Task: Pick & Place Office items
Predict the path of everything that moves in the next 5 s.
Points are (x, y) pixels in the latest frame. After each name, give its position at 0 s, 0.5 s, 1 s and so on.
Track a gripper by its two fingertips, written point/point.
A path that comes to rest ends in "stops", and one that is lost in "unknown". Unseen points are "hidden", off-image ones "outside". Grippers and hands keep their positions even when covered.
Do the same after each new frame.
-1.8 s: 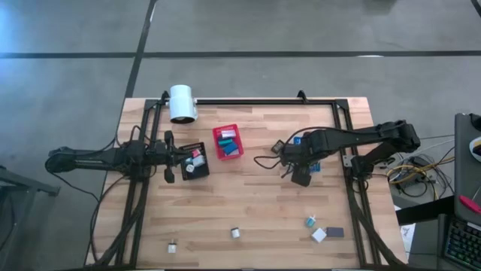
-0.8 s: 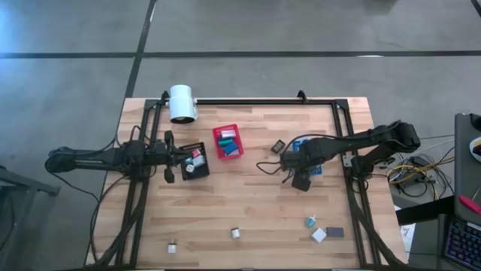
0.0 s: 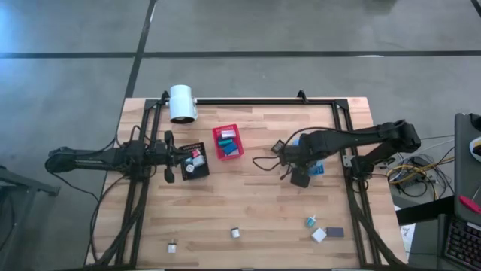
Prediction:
robot's right gripper: (296, 172)/(298, 159) (295, 152)/(295, 146) (308, 155)/(308, 155) (314, 162)/(314, 162) (312, 163)/(312, 163) (310, 165)/(310, 165) (306, 148)/(306, 148) (282, 140)/(282, 140) (278, 151)/(277, 143) (277, 157)/(272, 146) (279, 157)/(273, 147)

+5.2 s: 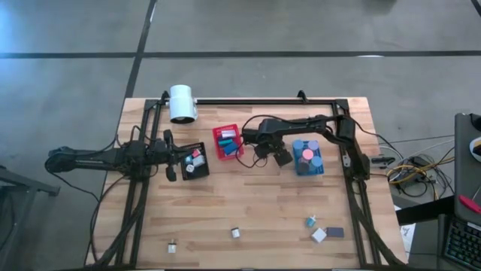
small black box: hidden hidden hidden hidden (279, 134) (296, 140) (296, 142) (278, 136) (246, 138) (229, 145) (230, 146)
robot's right gripper: (280, 155)/(274, 145) (279, 154)/(274, 146) (276, 153)/(273, 148) (260, 146)/(258, 140) (288, 131)/(287, 123) (302, 138)/(302, 132) (300, 143)/(300, 137) (283, 137)/(283, 130) (243, 140)/(243, 133) (227, 146)/(228, 140) (225, 149)/(226, 142)

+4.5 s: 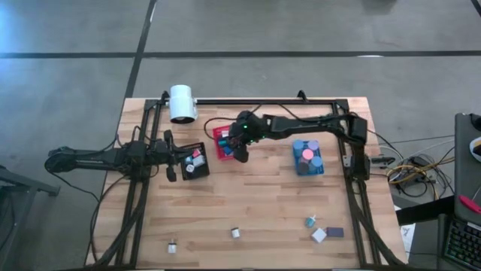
robot's left gripper: (194, 152)/(194, 153) (194, 152)/(194, 153) (194, 153)/(194, 153) (194, 153)/(194, 153) (194, 152)/(194, 153) (194, 159)/(194, 159) (197, 172)/(197, 172) (201, 199)/(201, 200) (175, 223)/(175, 228) (173, 236)/(173, 254) (172, 239)/(171, 259)
robot's right gripper: (227, 146)/(228, 140) (225, 149)/(226, 142) (226, 145)/(227, 134) (258, 134)/(258, 129) (298, 145)/(298, 145) (298, 151)/(298, 151) stops

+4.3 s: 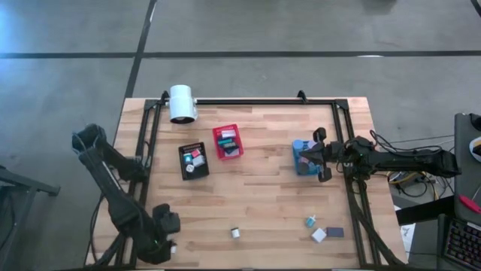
small white ink bottle: (172, 247) hidden hidden hidden hidden hidden hidden hidden hidden hidden (204, 156)
robot's left gripper: (176, 232)/(176, 245) (173, 239)/(173, 259) (172, 239)/(171, 258) (172, 237)/(171, 255) (172, 240)/(171, 248) (170, 241)/(171, 251) (174, 232)/(182, 247) (171, 232)/(179, 246) (175, 239)/(178, 244) (199, 214)/(200, 220) (207, 156)/(207, 162)

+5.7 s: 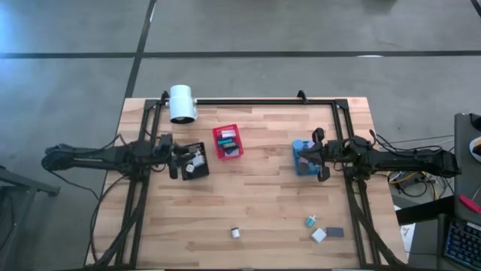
small white ink bottle: (192, 151) (187, 146) (183, 135) (184, 140) hidden hidden (188, 166) stops
robot's left gripper: (194, 150)/(195, 155) (191, 145)/(192, 150) (182, 130)/(184, 136) (185, 136)/(188, 142) (184, 153)/(187, 158) (187, 159)/(190, 164) (188, 159)/(193, 170) (194, 150)/(197, 162) (203, 143)/(203, 144) (194, 147)/(194, 147) (192, 148)/(192, 148)

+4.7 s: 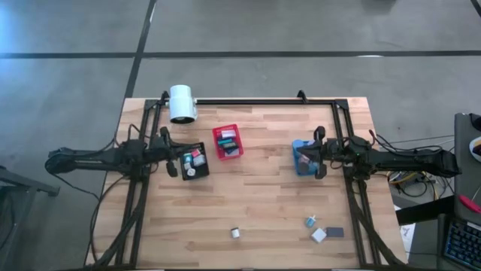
robot's right gripper: (297, 149)/(297, 149) (297, 149)/(297, 149) (297, 149)/(297, 149) (296, 151)/(296, 151) (296, 152)/(296, 152) (296, 154)/(296, 154) (314, 170)/(314, 170) (327, 206)/(327, 206) (332, 234)/(332, 226) (332, 240)/(332, 228) (335, 240)/(335, 227)

